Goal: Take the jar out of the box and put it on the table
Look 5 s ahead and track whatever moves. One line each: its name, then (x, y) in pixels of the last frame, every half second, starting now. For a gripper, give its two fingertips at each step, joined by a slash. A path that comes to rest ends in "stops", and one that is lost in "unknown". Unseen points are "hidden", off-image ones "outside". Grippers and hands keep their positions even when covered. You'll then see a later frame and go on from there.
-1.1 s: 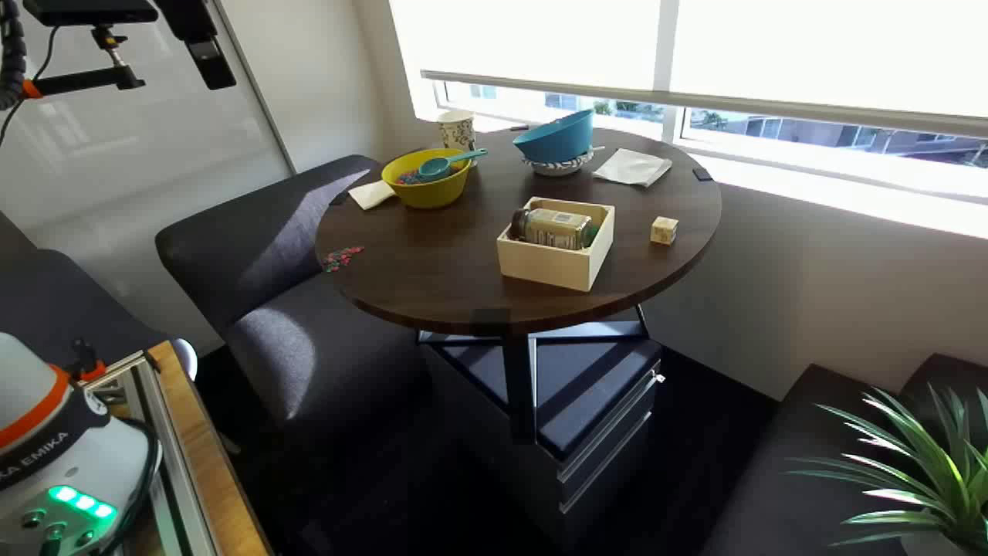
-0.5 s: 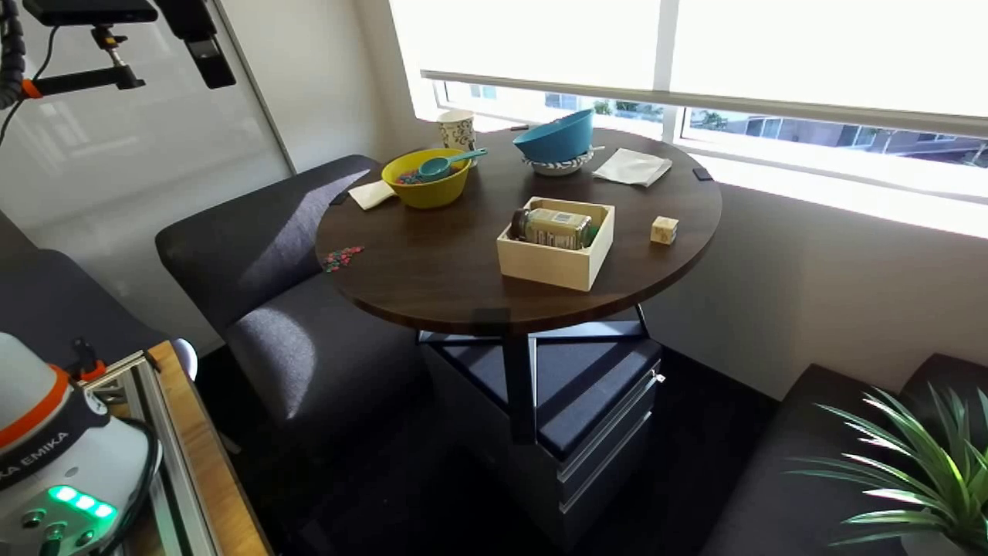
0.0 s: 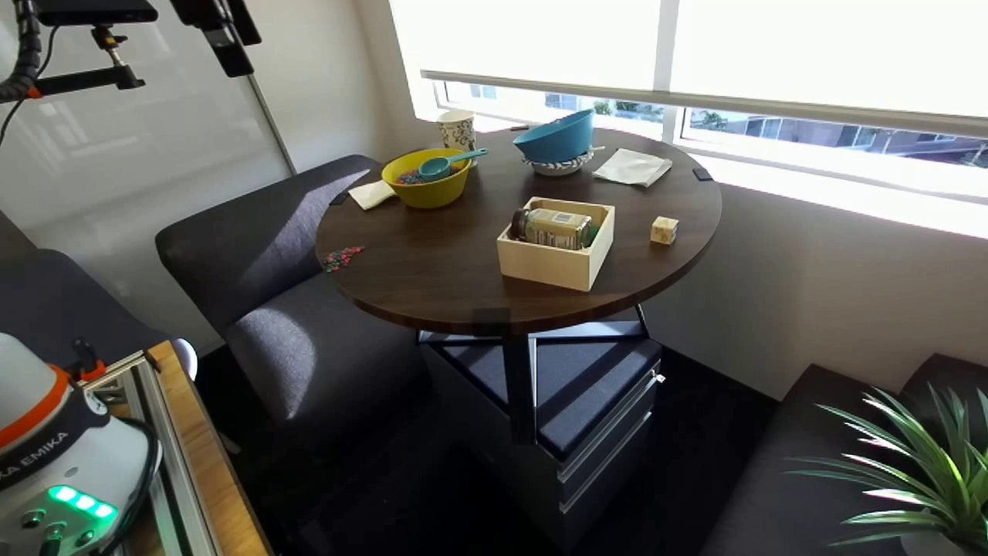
glass jar with dark lid: (553, 229) (553, 229) (553, 229) (553, 229) (553, 229) (553, 229) (553, 229) (544, 204) (535, 176) (481, 160) (434, 173)
gripper: (245, 77)/(253, 49) (347, 83)/(371, 57) (367, 79)/(393, 53) (483, 121)/(499, 92) (511, 156)/(522, 130) (512, 191)/(521, 169) (545, 225)/(552, 205) (547, 242)/(552, 232) (544, 206)/(549, 195) (473, 172)/(472, 162) (433, 180)/(426, 171)

